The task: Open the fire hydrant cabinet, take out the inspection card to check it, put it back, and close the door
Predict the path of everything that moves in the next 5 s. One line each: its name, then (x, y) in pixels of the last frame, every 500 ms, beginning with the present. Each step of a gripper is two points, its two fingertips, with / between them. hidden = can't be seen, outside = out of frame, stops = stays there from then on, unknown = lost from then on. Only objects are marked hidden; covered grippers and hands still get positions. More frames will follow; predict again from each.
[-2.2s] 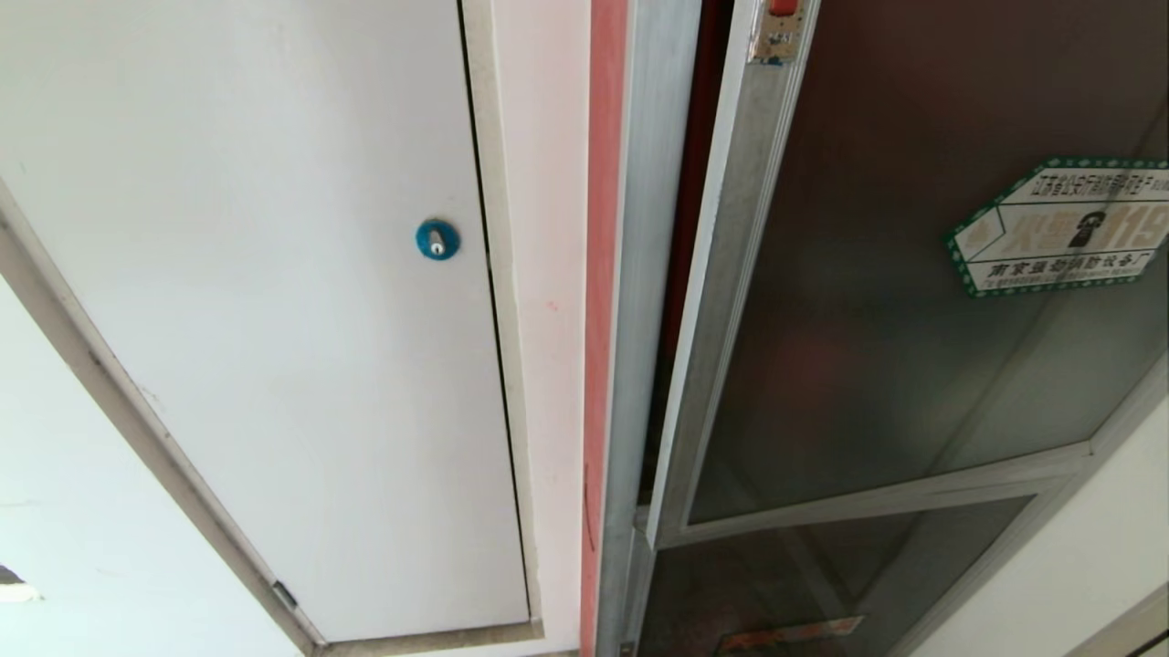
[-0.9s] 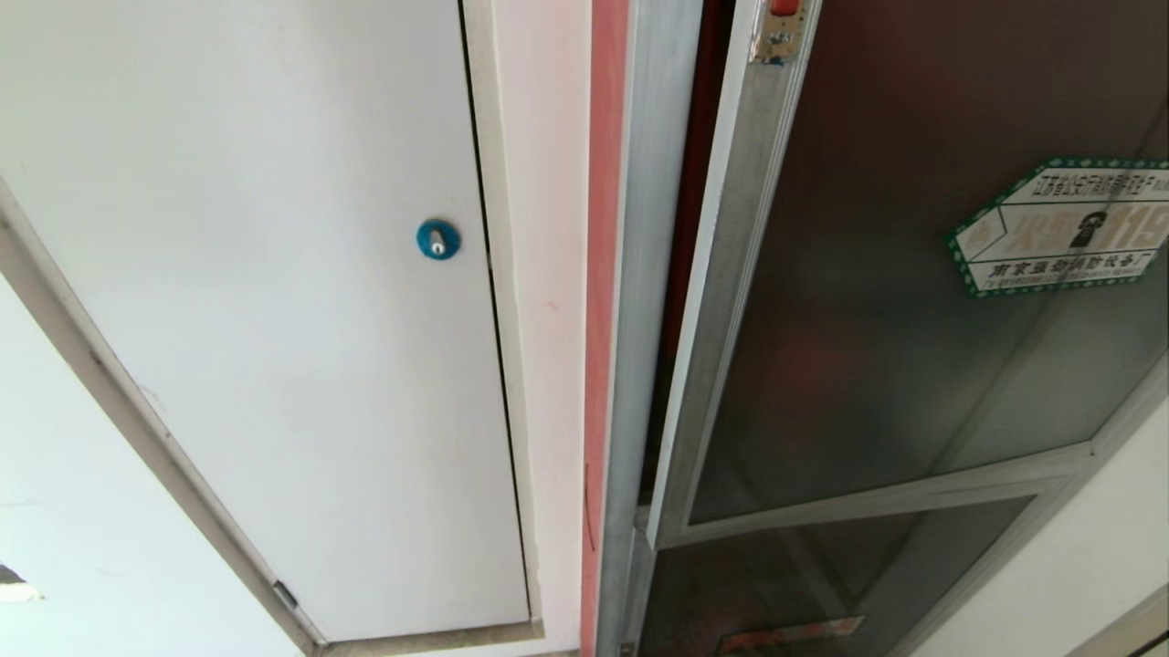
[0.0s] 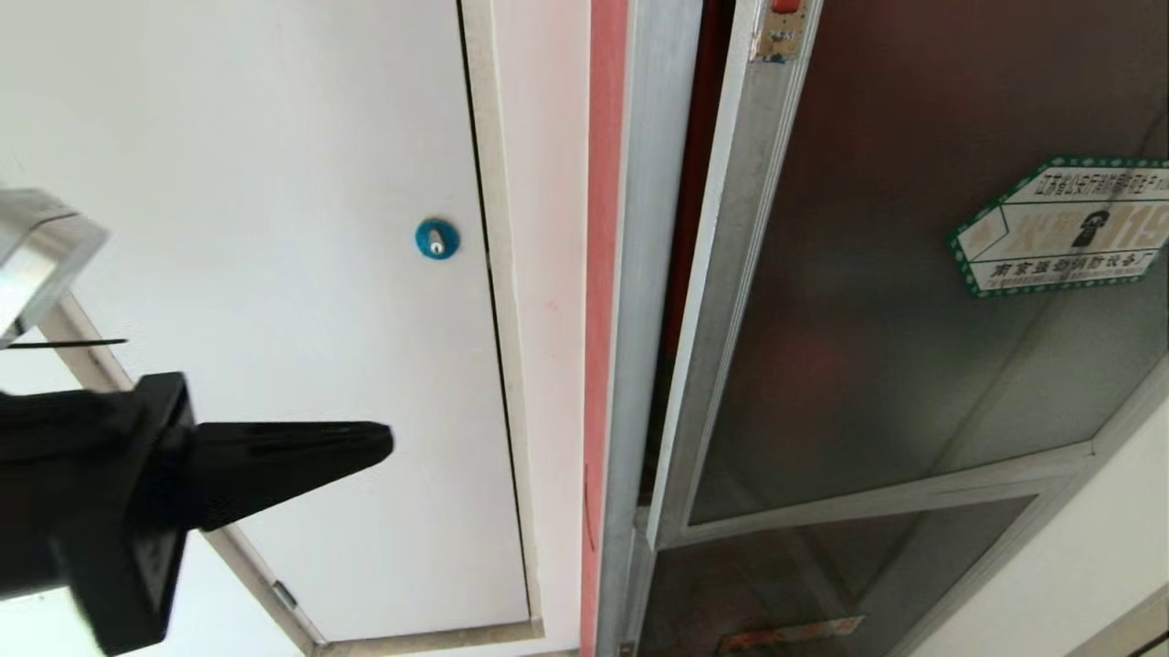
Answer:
frosted glass cabinet door: (922, 246) (922, 246) (922, 246) (922, 246) (941, 275) (977, 329) (1012, 384) (1055, 438) (1101, 516) stops
left gripper: (391, 443)/(387, 431) (614, 380)/(610, 372) (675, 361)/(672, 354) (681, 346)/(677, 340) (715, 365)/(711, 359) (782, 414)/(778, 406) (848, 462)/(845, 452) (921, 521)/(916, 509) (994, 600)/(987, 585) (1038, 633)/(1029, 618) (1058, 648)/(1049, 637)

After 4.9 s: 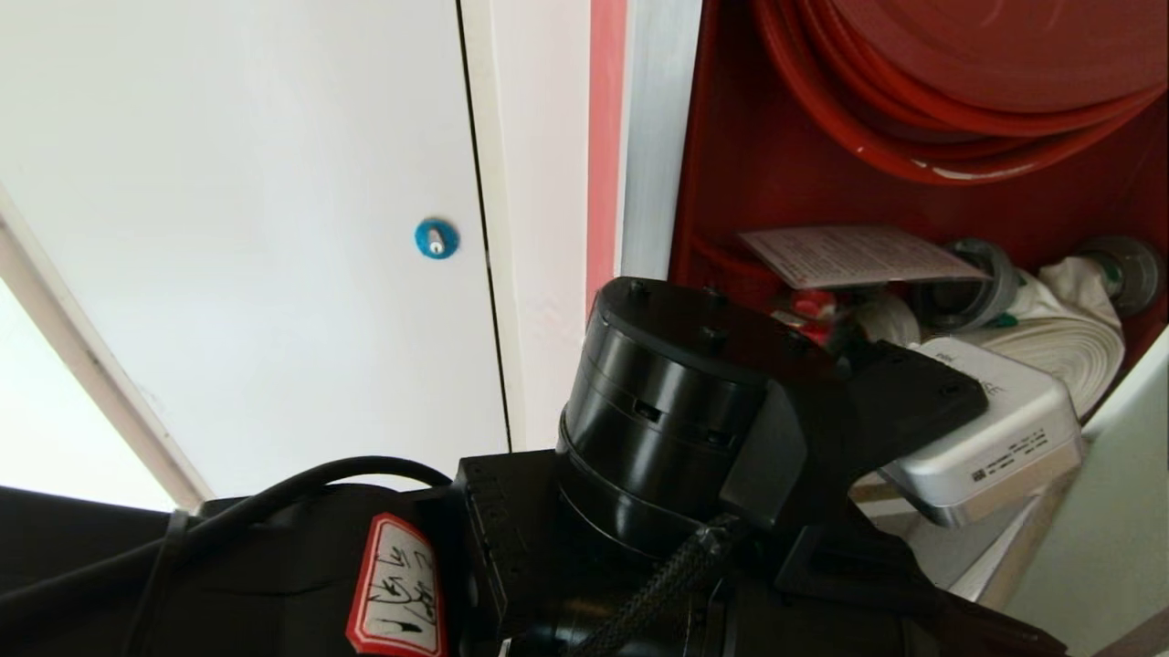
left gripper: (1072, 655)/(1063, 646) (967, 588)/(960, 577) (862, 518)/(857, 507) (589, 464)/(584, 453) (316, 409)/(310, 398) (85, 580)/(76, 566) outside outside outside outside outside

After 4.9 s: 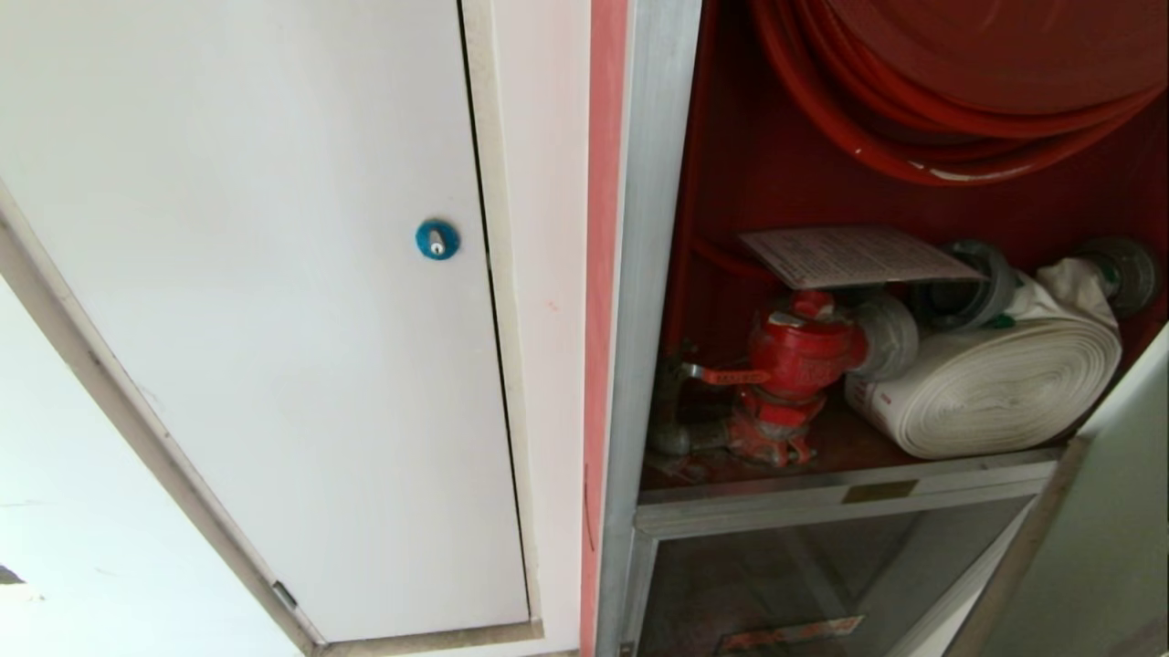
frosted glass cabinet door: (1096, 529) (1096, 529) (1096, 529) (1096, 529) (1096, 529) (1096, 529) (1096, 529) (1082, 510) (1032, 358) (960, 222) (917, 188)

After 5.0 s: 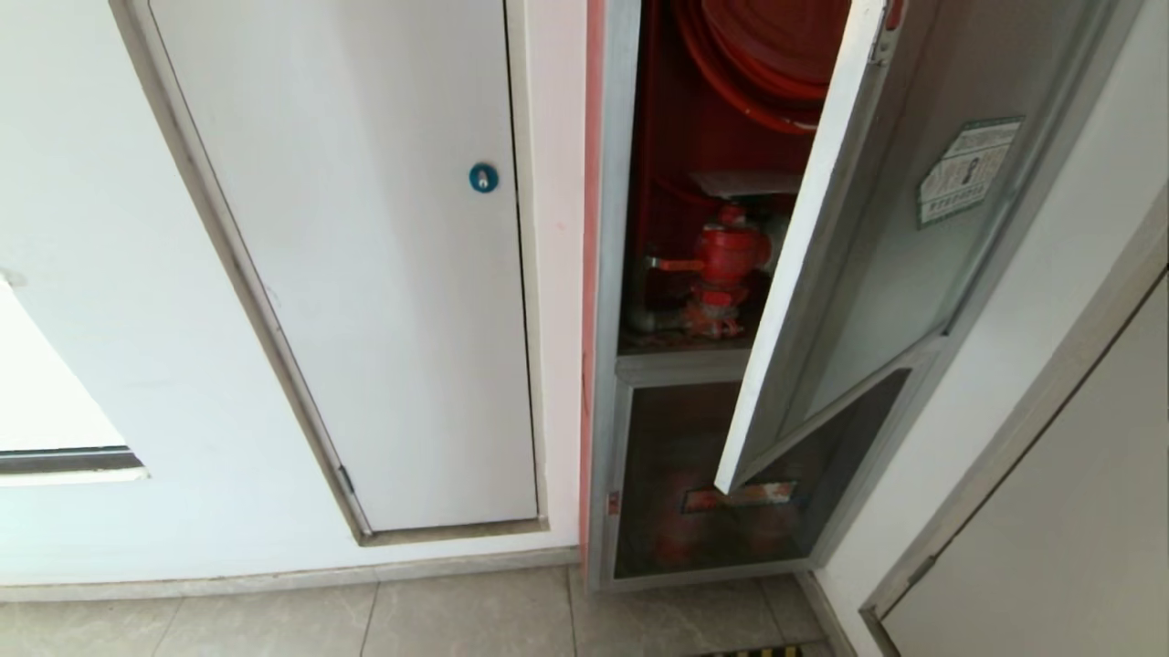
right gripper: outside outside outside outside outside outside outside outside (935, 285)/(937, 274) (864, 226)/(867, 217) (795, 194)/(799, 185)

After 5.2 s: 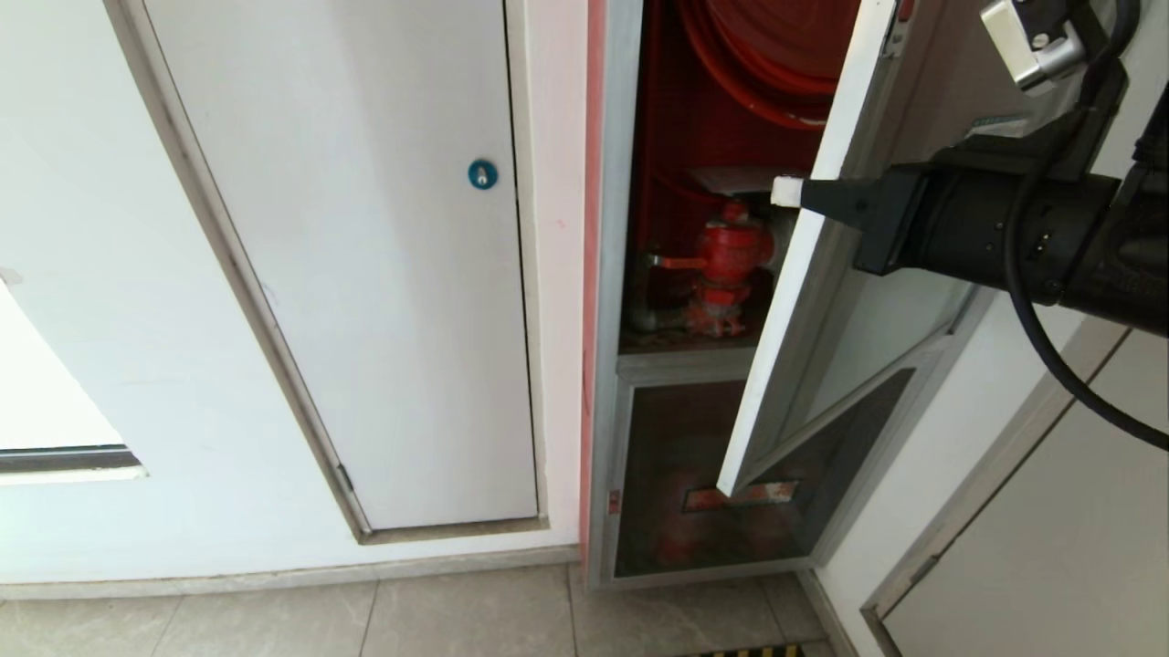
frosted glass cabinet door: (922, 188) (922, 188) (922, 188) (922, 188) (922, 188) (926, 191) (931, 195) (943, 203) (952, 212) stops
right gripper: (773, 193)/(776, 184) (768, 204)/(771, 195) (776, 195)/(780, 186) (787, 188)/(791, 179) (799, 182)/(802, 172) (810, 178)/(814, 169) (825, 175)/(828, 166) (860, 173)/(864, 164) (908, 170)/(911, 159) (926, 171)/(930, 160) (894, 162)/(898, 152)

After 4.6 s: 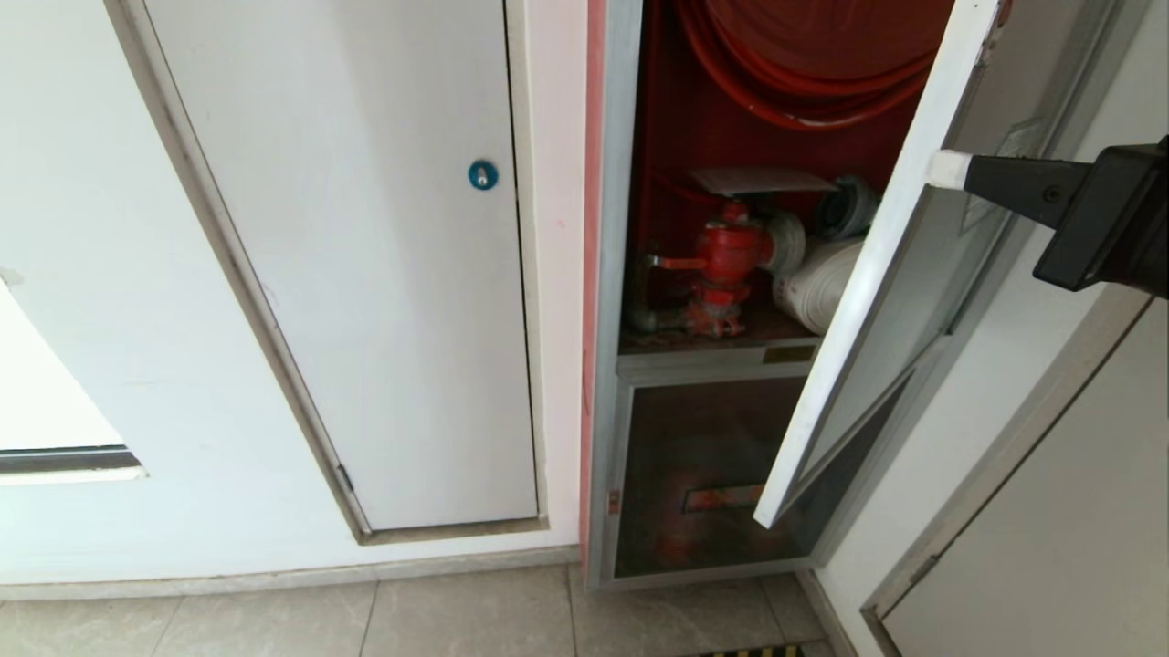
frosted glass cabinet door: (952, 212) (952, 212) (954, 214) (961, 224) (980, 239) (1016, 258) (1046, 272) (1060, 291) (1072, 311) (1084, 322) (1089, 316)
right gripper: (930, 172)/(933, 161) (885, 160)/(889, 150) (866, 151)/(870, 142) (895, 150)/(898, 140) (950, 154)/(954, 143) (1026, 151)/(1030, 142) (1106, 159)/(1111, 147) outside outside outside outside

